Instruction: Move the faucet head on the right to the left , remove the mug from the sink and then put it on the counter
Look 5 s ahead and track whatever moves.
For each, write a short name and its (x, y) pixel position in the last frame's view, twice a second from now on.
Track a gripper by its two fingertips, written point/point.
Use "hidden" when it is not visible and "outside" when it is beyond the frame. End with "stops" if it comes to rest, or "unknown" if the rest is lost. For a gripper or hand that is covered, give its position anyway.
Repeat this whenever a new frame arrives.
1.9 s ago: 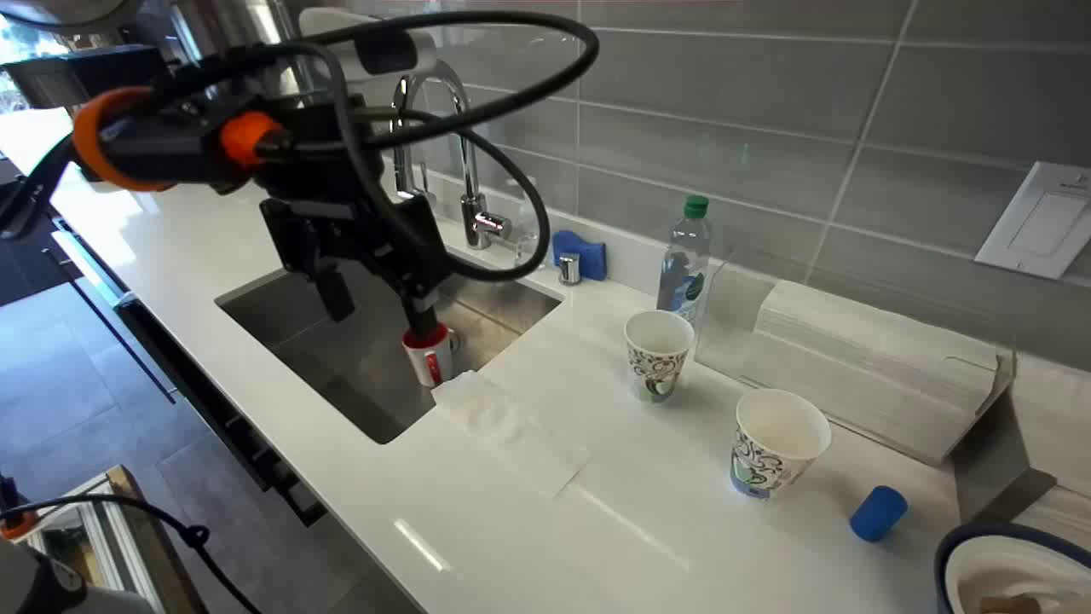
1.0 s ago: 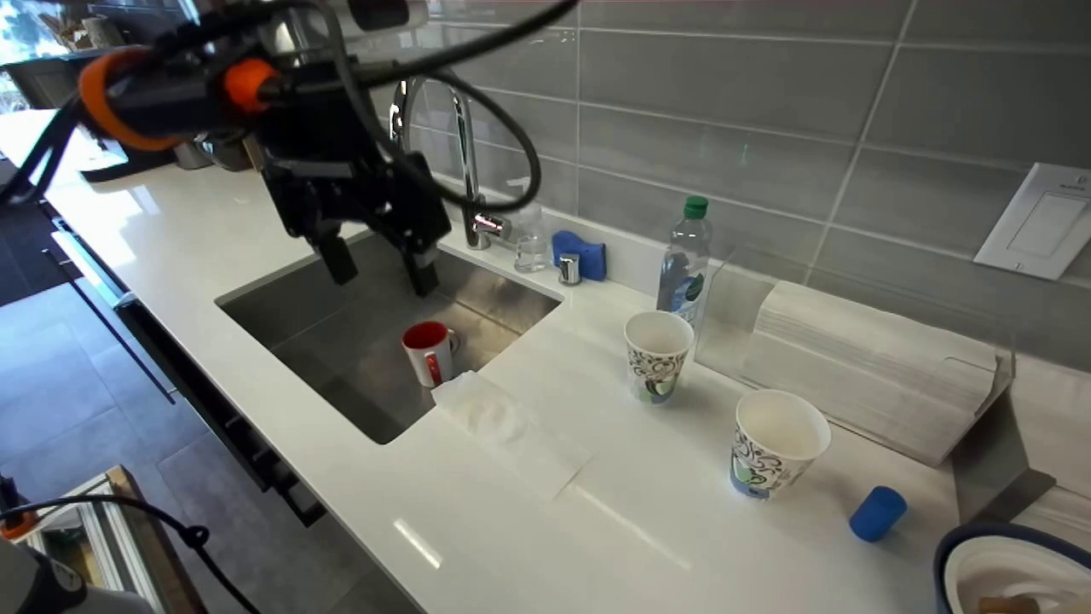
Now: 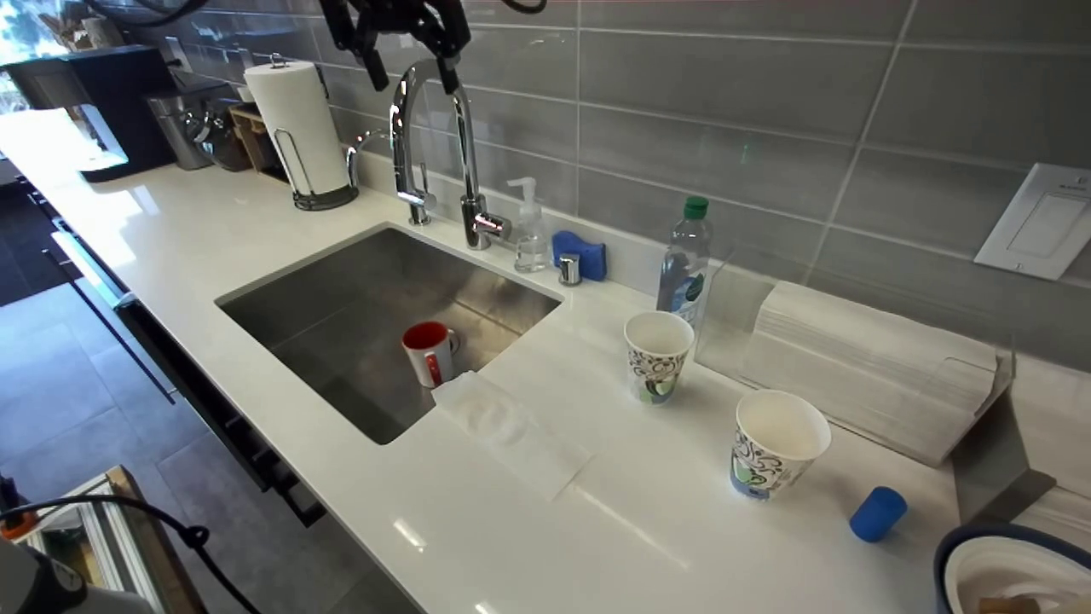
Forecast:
tall chrome gooseneck faucet: (443, 150) (443, 150) (443, 150) (442, 150) (431, 148) (422, 146) stops
gripper: (453, 90)/(389, 88) (449, 110)/(419, 107) (426, 117)/(425, 116) (416, 116)/(416, 116) (391, 111)/(391, 111) (363, 97)/(363, 97) (346, 89)/(345, 89) (355, 99)/(354, 99) (389, 137)/(385, 138) (427, 215)/(397, 220) (440, 247)/(395, 254)

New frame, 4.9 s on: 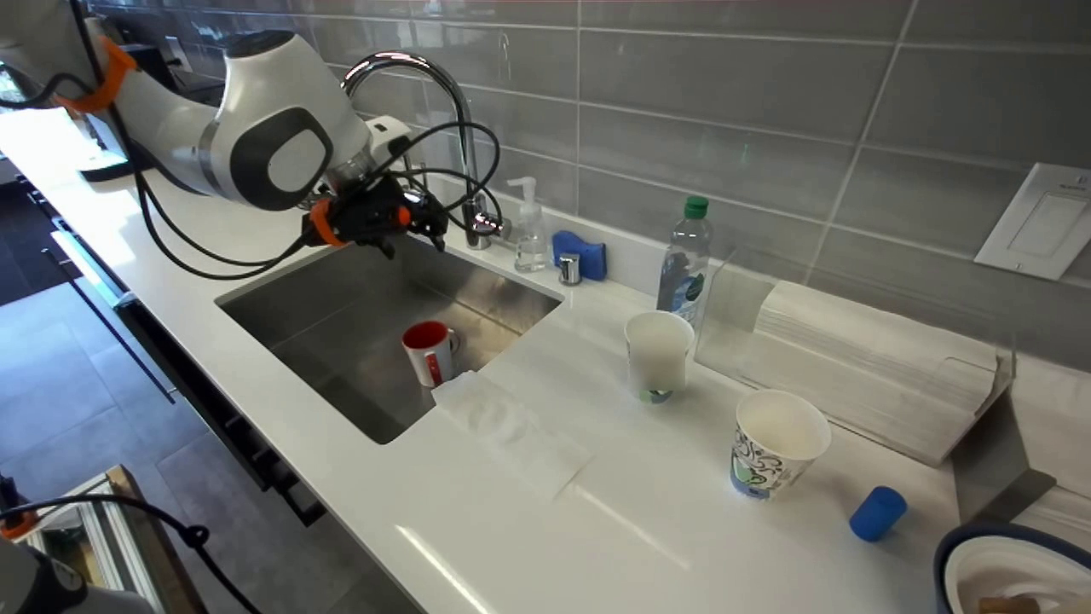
gripper: (440, 247)/(395, 255) (441, 246)/(394, 254) (442, 281)/(394, 291) (447, 317)/(400, 327) (456, 337)/(410, 345) (455, 345)/(409, 353) (454, 353)/(408, 360) (454, 362)/(407, 369) (453, 371)/(423, 375) (453, 375)/(427, 378) (448, 379)/(429, 382)

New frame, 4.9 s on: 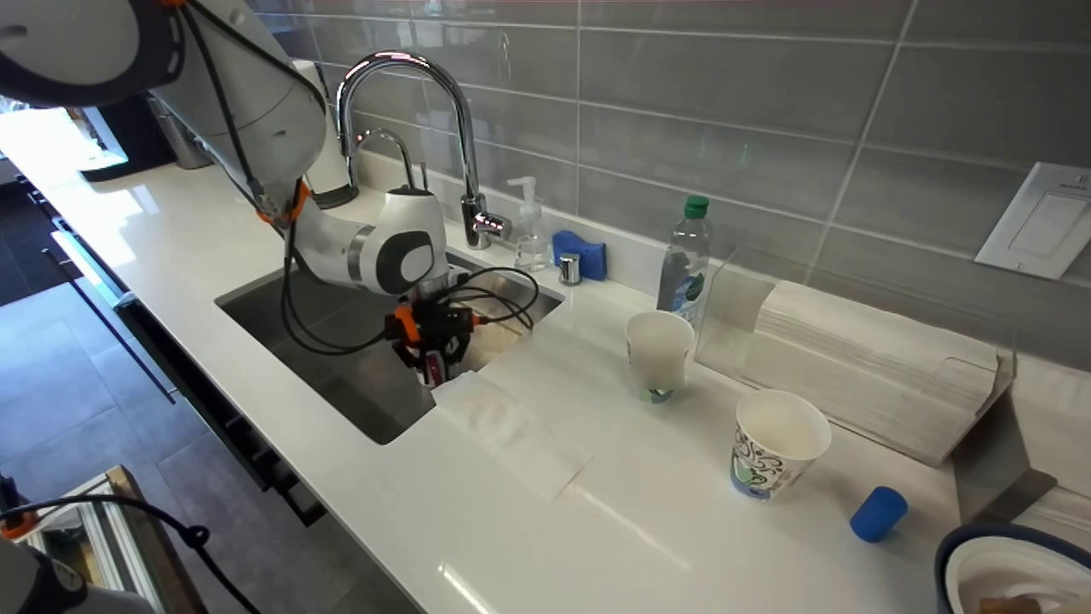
gripper: (448, 379)/(429, 381) (446, 382)/(429, 384) (445, 383)/(432, 385) (445, 382)/(435, 384) (451, 374)/(441, 376) (459, 370)/(449, 371) (462, 367)/(448, 370) (465, 363)/(448, 367) (457, 368)/(454, 369) (462, 369)/(448, 371) (467, 371)/(440, 376)

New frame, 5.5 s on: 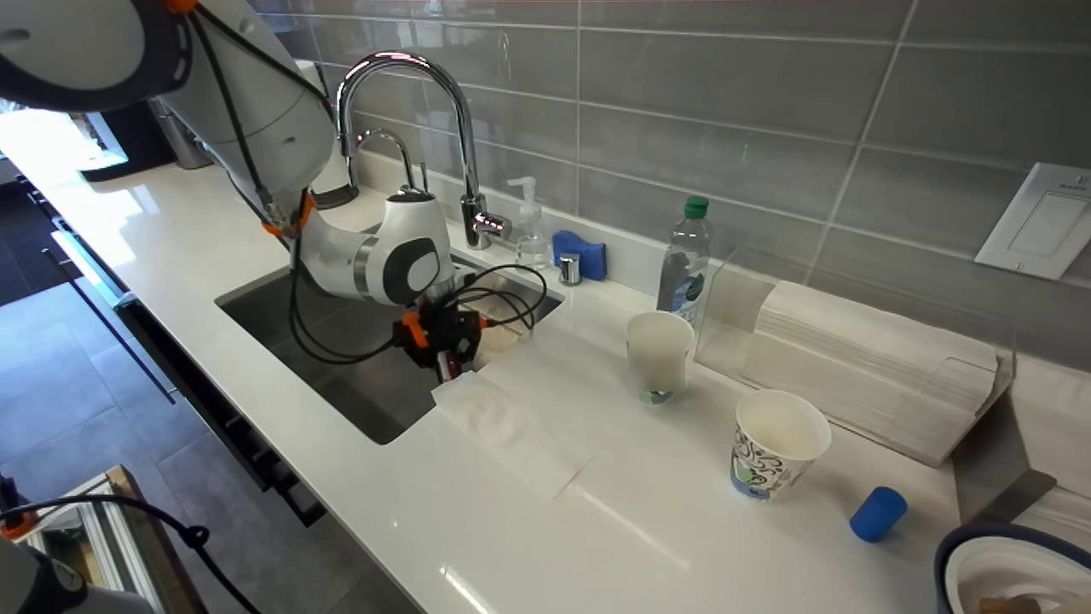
white mug with red interior and handle: (445, 345) (445, 345) (446, 345) (449, 344) (453, 341) (453, 336) (441, 329) (427, 321) (421, 323) (437, 346) (466, 364)
gripper: (461, 376)/(442, 379) (460, 377)/(447, 380) (458, 378)/(449, 379) (462, 376)/(453, 377) (467, 375)/(457, 376) (461, 371)/(452, 372) (451, 363)/(441, 363) (427, 357)/(416, 357) (406, 366)/(394, 364) (414, 403)/(401, 397) (437, 421)/(425, 414)

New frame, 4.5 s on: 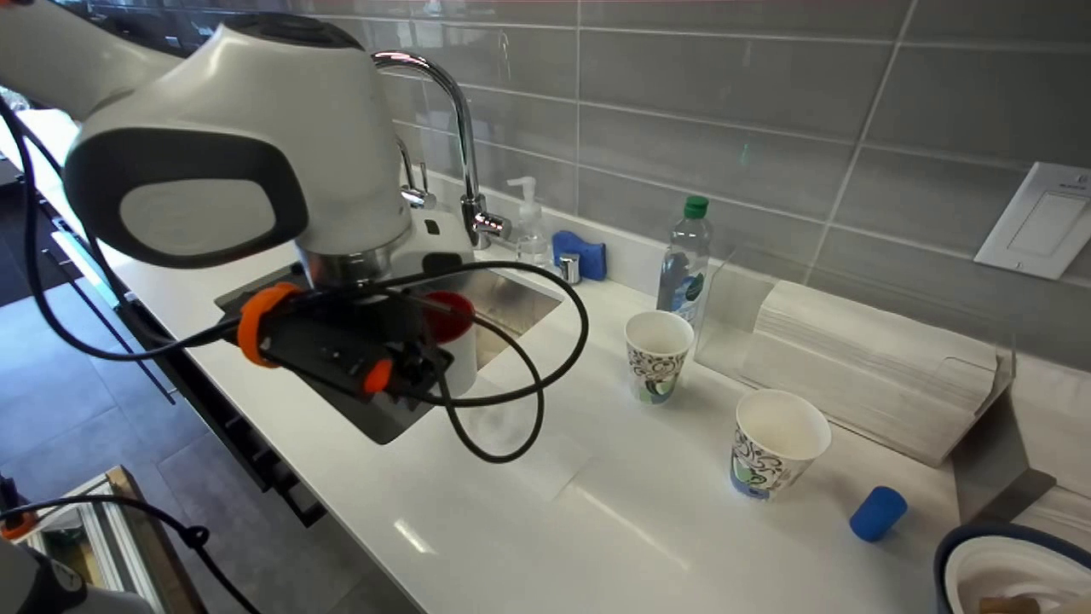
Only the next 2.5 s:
white mug with red interior and handle: (438, 348) (469, 366) (506, 385) (518, 394) stops
gripper: (416, 405)/(402, 400) (440, 421)/(428, 415) (478, 439)/(466, 432) (490, 444)/(479, 437) (503, 442)/(473, 423) (494, 429)/(439, 397)

